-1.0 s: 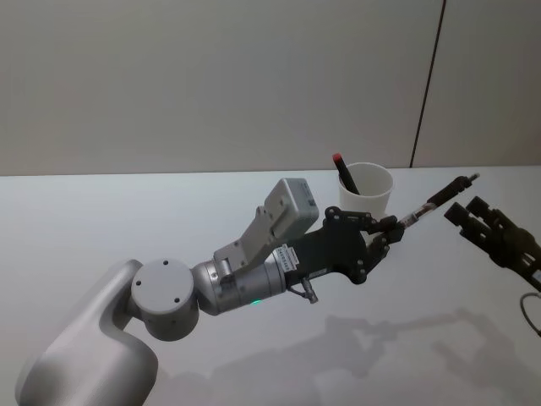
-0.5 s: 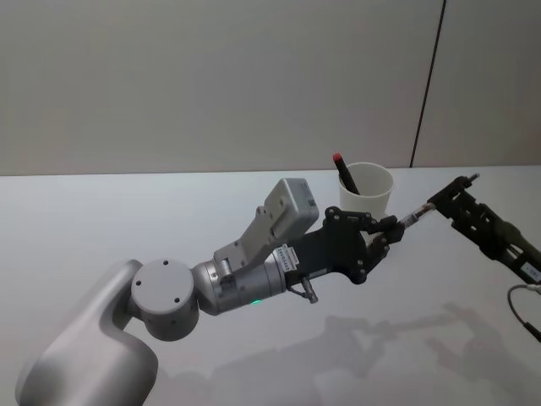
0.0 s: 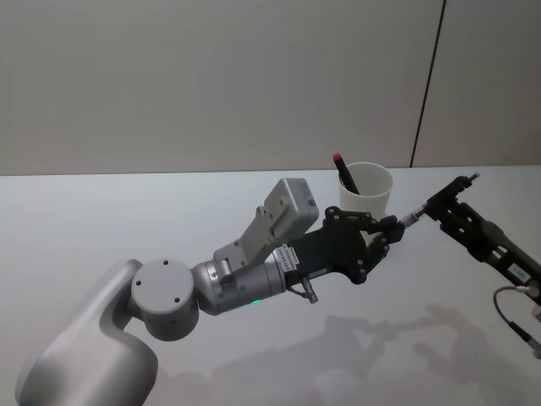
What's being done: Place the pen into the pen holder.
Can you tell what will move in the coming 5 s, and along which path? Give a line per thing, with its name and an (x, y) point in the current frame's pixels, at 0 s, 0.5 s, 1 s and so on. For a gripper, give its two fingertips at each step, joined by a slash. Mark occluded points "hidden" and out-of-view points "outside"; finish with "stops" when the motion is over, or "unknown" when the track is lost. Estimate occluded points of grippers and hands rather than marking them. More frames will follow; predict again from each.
black retractable pen: (427, 208) (427, 208) (427, 208) (427, 208) (427, 208) (428, 206) (432, 209) (439, 214) (447, 211) (455, 202) (455, 182)
robot's left gripper: (392, 227)/(397, 235) (392, 227)/(397, 235) (392, 227)/(397, 235) (392, 227)/(397, 235) (392, 227)/(397, 235) (393, 227)/(397, 234) (391, 221)/(402, 240) (386, 209)/(411, 252) (382, 204)/(413, 258) stops
robot's right gripper: (429, 207)/(442, 197) (431, 198)/(442, 191) (440, 191)/(448, 187) (442, 194)/(448, 188) (443, 192)/(446, 189) (453, 186)/(454, 186) (458, 180)/(459, 180) (458, 180)/(459, 180) (459, 178)/(461, 177) (471, 162)/(474, 160) (472, 140)/(475, 138)

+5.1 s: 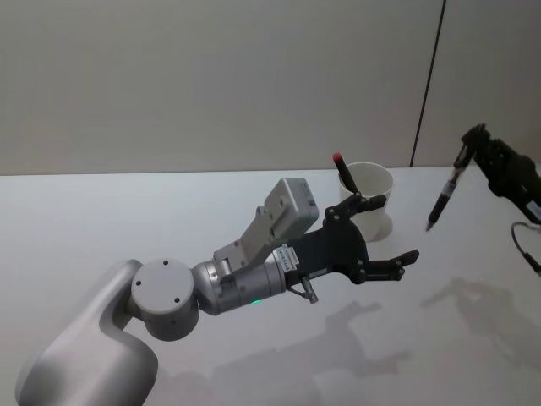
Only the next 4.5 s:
black retractable pen: (455, 177) (443, 150) (426, 126) (406, 118) (397, 112) (395, 111) (395, 118) (395, 125) (386, 158) (378, 187)
robot's right gripper: (469, 135)/(473, 133) (453, 108)/(457, 106) (432, 85)/(438, 83) (409, 79)/(414, 76) (398, 73)/(403, 70) (397, 72)/(402, 70) (396, 81)/(401, 78) (396, 87)/(401, 85) (390, 95)/(397, 92) (379, 102)/(399, 93)

